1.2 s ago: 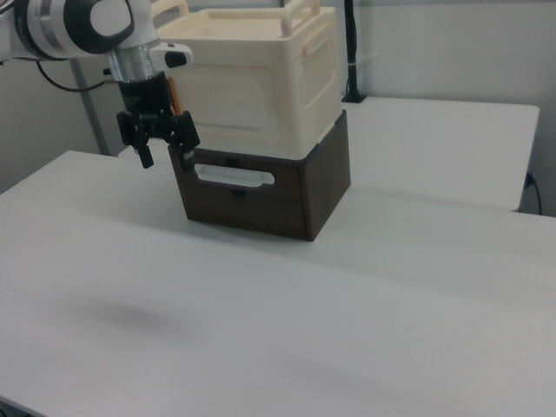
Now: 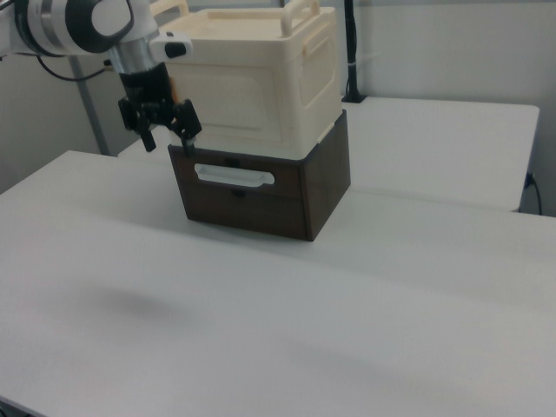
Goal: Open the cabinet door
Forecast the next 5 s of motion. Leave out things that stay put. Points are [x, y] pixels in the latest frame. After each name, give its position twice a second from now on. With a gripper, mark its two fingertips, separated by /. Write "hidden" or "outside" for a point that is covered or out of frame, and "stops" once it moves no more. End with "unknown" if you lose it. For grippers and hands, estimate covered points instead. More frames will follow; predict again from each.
cream cabinet door with orange handle: [222, 102] [222, 102] [222, 102] [222, 102] [222, 102] [221, 103] [219, 105] [217, 108] [215, 114] [214, 121] [219, 127]
gripper: [191, 156]/[155, 151] [190, 122]/[154, 120] [193, 89]/[158, 88] [187, 88]/[158, 90] [189, 93]/[167, 94] [179, 93]/[169, 94] [173, 95]/[168, 95] [163, 109]/[156, 109] [167, 137]/[141, 137] [139, 104]/[103, 104] [155, 81]/[119, 79]

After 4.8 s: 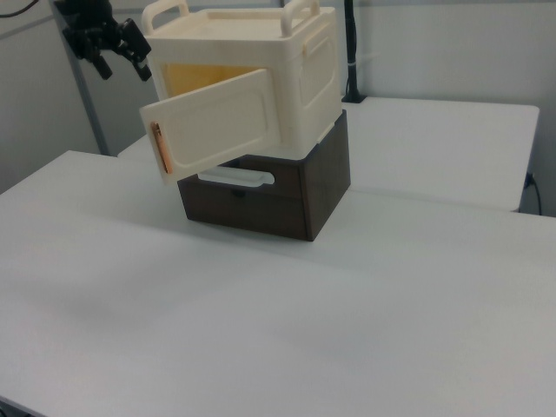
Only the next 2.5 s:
cream cabinet door with orange handle: [214, 125] [225, 130] [240, 135] [268, 139] [256, 138] [248, 138]
gripper: [147, 79]/[111, 77] [166, 99]/[131, 96] [204, 117]/[169, 114] [198, 160]/[163, 156] [188, 169]/[153, 165] [184, 170]/[149, 166]

